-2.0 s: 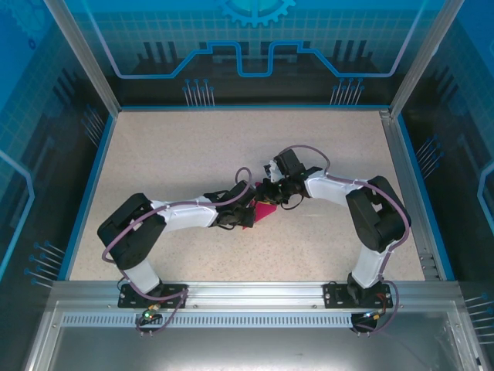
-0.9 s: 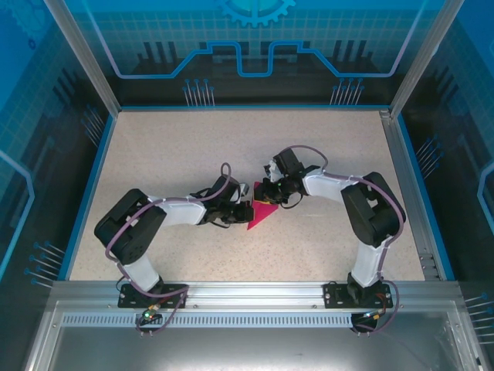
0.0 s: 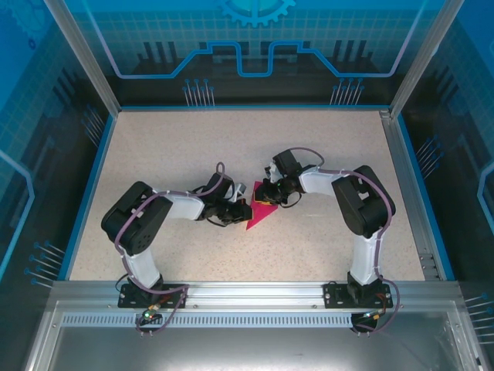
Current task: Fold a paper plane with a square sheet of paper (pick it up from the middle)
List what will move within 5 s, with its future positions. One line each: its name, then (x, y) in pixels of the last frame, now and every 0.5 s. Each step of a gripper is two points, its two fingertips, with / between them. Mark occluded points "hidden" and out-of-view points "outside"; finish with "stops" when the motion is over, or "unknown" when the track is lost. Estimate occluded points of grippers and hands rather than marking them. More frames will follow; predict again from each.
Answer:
robot's left gripper: (252, 218)/(252, 218) (254, 217)/(254, 217) (254, 218)/(254, 218) (253, 218)/(256, 217) (253, 219)/(255, 219) (251, 223)/(251, 223) (248, 224)/(249, 224) (247, 218)/(250, 217) (253, 221)/(255, 220) (248, 228)/(250, 227) (243, 231)/(246, 230)

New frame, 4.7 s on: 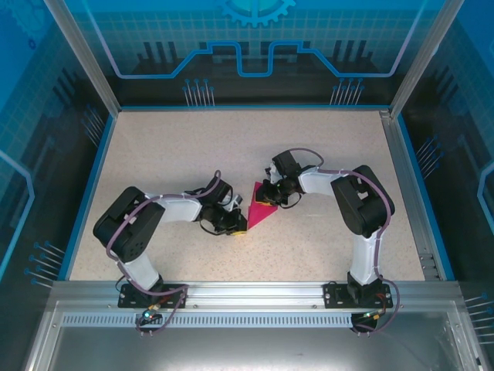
robot's left gripper: (244, 233)/(247, 232) (252, 213)/(255, 212) (254, 214)/(254, 214) (254, 214)/(254, 214) stops
robot's right gripper: (257, 201)/(260, 202) (257, 201)/(260, 202) (256, 201)/(260, 202) (255, 193)/(257, 194) (255, 201)/(257, 201) (267, 183)/(269, 184) (274, 175)/(277, 177) (256, 196)/(256, 196) (258, 203)/(258, 203) (272, 181)/(274, 182) (264, 176)/(266, 177)

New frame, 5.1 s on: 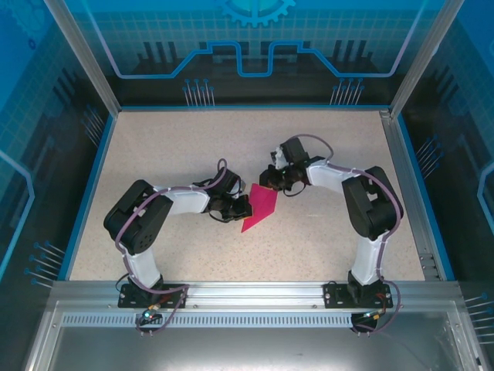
robot's left gripper: (250, 216)/(250, 216) (247, 218)/(248, 218) (259, 202)/(262, 201) (253, 215)/(255, 214) (238, 235)/(241, 234) (247, 209)/(251, 207) (245, 212)/(249, 211) (244, 214)/(248, 213) (244, 214)/(248, 213) (244, 214)/(248, 213) (237, 204)/(242, 203)
robot's right gripper: (260, 184)/(262, 185) (259, 198)/(260, 199) (258, 198)/(259, 198) (258, 198)/(259, 198) (258, 198)/(259, 198) (265, 190)/(269, 192) (268, 203)/(273, 206) (263, 202)/(268, 205) (256, 197)/(261, 200) (251, 197)/(254, 198) (258, 195)/(259, 196)

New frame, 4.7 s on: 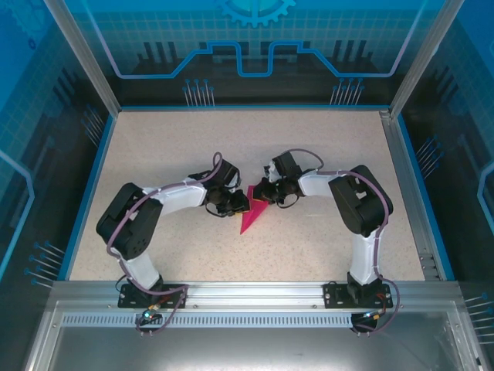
pink folded paper: (254, 206) (267, 202) (288, 196) (270, 207) (256, 214) (245, 217) (240, 219) (241, 220) (246, 219) (249, 215) (249, 215)
robot's left gripper: (244, 211)/(248, 210) (232, 201)/(237, 200) (216, 199)/(223, 196) (192, 204)/(202, 198) (188, 207)/(198, 201) (191, 209)/(202, 203) (194, 209)/(204, 202) (194, 209)/(205, 203) (194, 209)/(205, 203) (199, 211)/(210, 205) (208, 209)/(219, 203)
robot's right gripper: (253, 198)/(255, 199) (263, 193)/(264, 194) (281, 180)/(283, 179) (270, 197)/(272, 196) (238, 207)/(249, 204) (246, 191)/(260, 191) (243, 199)/(254, 200) (239, 203)/(245, 203) (257, 202)/(260, 203) (266, 196)/(273, 198) (271, 193)/(278, 195)

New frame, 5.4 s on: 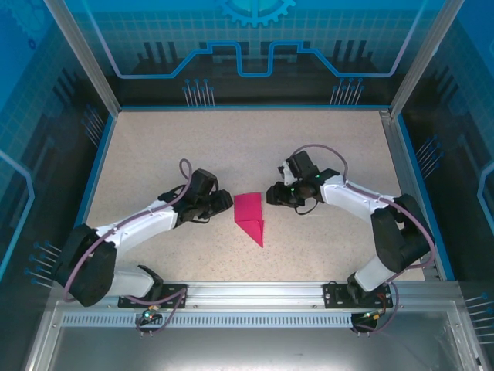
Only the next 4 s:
robot's right gripper: (268, 200)/(277, 202) (256, 217)/(265, 217) (257, 221)/(265, 221) (255, 217)/(265, 217) (258, 222)/(266, 222) (254, 221)/(265, 221) (255, 225)/(266, 225) stops

